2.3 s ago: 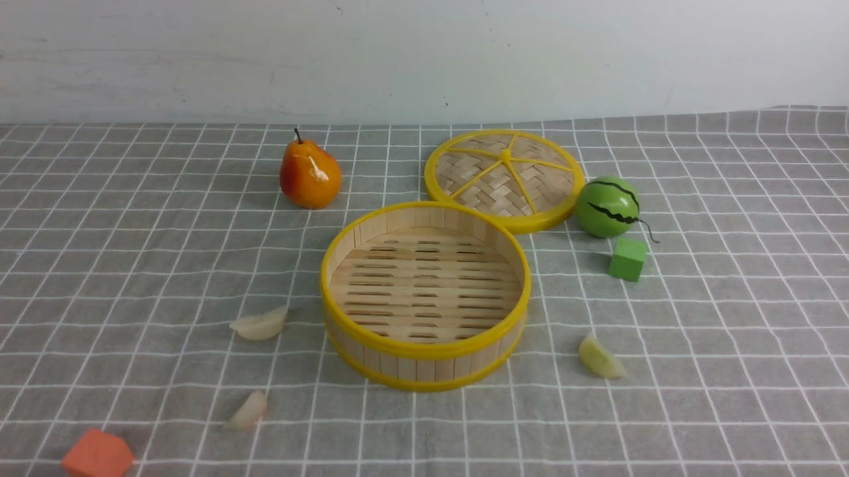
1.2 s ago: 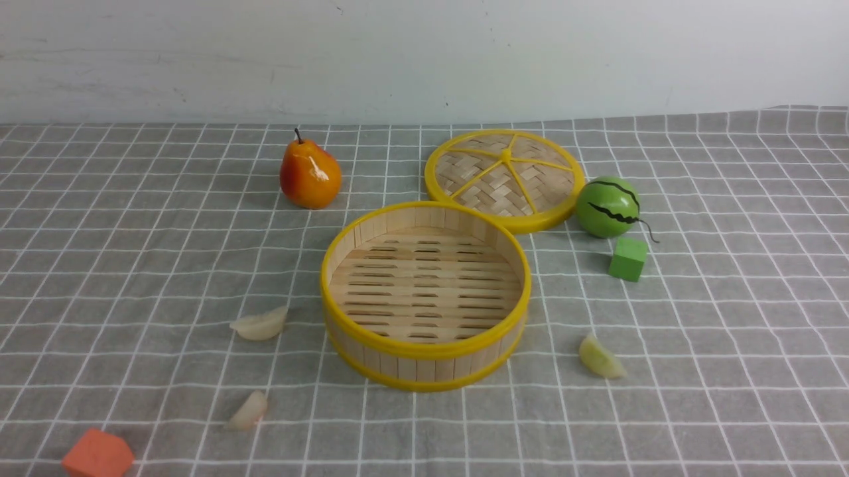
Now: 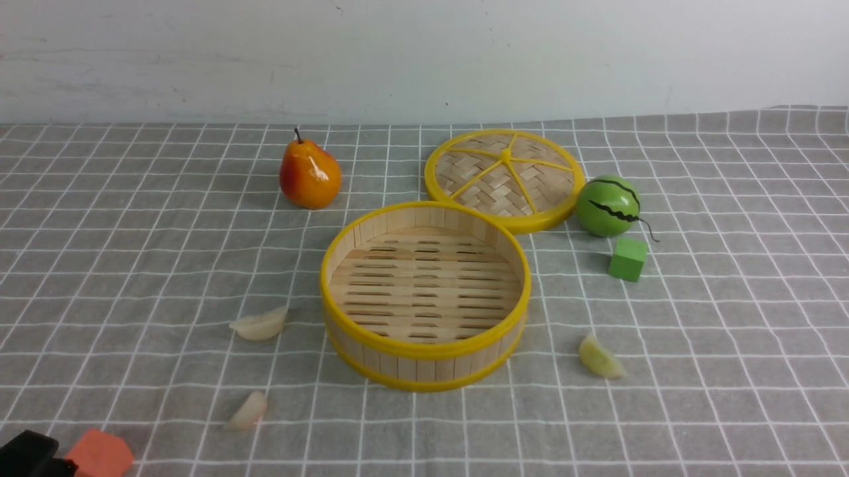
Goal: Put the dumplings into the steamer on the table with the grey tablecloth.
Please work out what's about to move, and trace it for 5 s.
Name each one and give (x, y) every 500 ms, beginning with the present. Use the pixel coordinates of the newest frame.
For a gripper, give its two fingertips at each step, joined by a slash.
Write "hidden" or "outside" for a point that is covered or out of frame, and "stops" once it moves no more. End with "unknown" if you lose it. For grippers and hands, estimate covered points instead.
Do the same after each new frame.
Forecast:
white dumpling: (261, 323) (261, 323) (261, 323) (261, 323) (261, 323) hidden (340, 242) (406, 257) (453, 269) (457, 273) (460, 276)
robot's left gripper: (54, 471)/(45, 448) (37, 433)/(36, 419) (65, 395)/(65, 395) (159, 339)/(182, 342) (222, 291)/(268, 314) (249, 317)/(279, 335) (254, 313)/(275, 323) (424, 240)/(448, 245) (443, 277)/(476, 284) (356, 159)/(414, 177) (188, 372)/(250, 388)
robot's right gripper: outside outside (809, 435)/(810, 435) (727, 463)/(728, 462) (724, 462)/(726, 461) (717, 438)/(720, 435) (716, 435)/(719, 432) (715, 443)/(719, 439) (716, 451)/(721, 446) (711, 446)/(716, 442) (704, 448)/(711, 442)

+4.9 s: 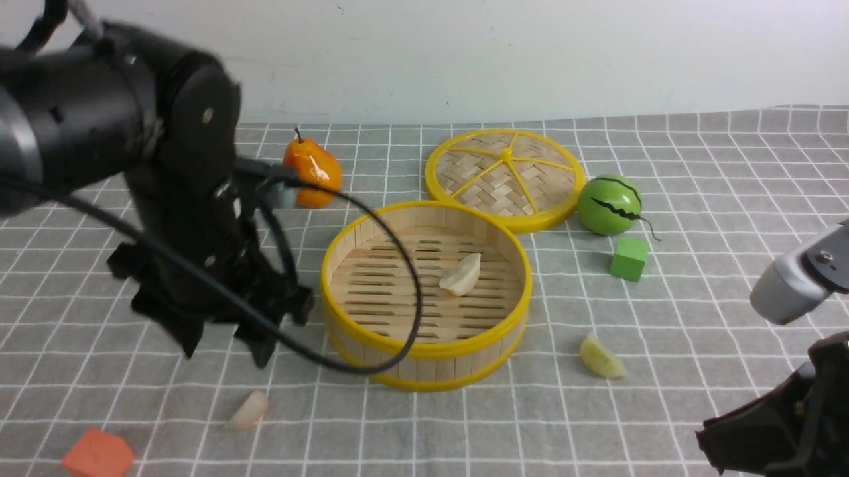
pinkish dumpling: (248, 411) (248, 411) (273, 335) (346, 279) (388, 275) (393, 276) (393, 276) (393, 276) hidden hidden (393, 276)
pale green dumpling: (601, 358) (601, 358) (601, 358) (601, 358) (601, 358) (601, 358) (602, 354) (608, 335) hidden hidden (417, 310)
robot's left gripper: (203, 336)/(266, 354) (223, 400)/(276, 414) (247, 388)/(268, 392) (365, 256)/(385, 259) (386, 281)/(408, 284) (354, 153)/(402, 157) (285, 120)/(285, 120) (103, 331)/(103, 331) outside outside outside
robot's right gripper: (706, 448)/(712, 442) (704, 449)/(711, 443) (703, 449)/(711, 442) (704, 444)/(713, 437) (748, 393)/(759, 386) (629, 331)/(665, 313) (578, 373)/(614, 353) (581, 331)/(597, 322) (414, 298)/(430, 284) (398, 320)/(427, 298) (466, 196)/(475, 190)

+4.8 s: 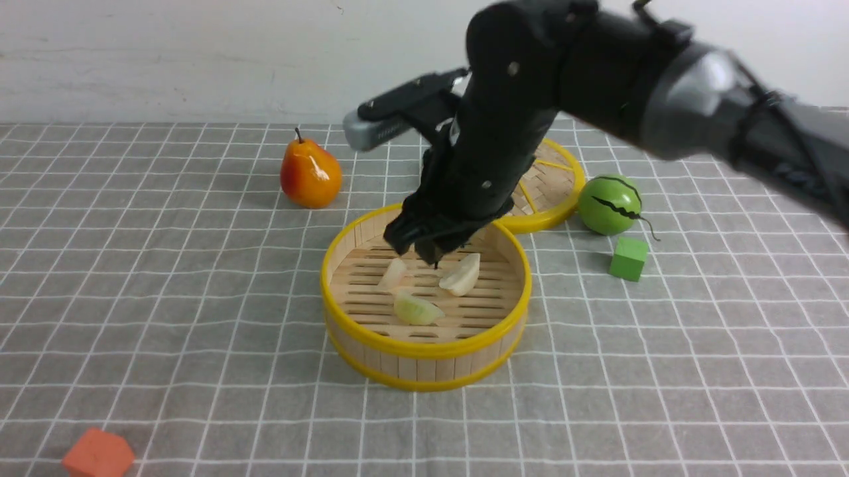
robot's right gripper: (423, 257)/(451, 237) (556, 202)/(556, 202) (684, 265)/(684, 265) (805, 329)/(805, 329) outside outside stops

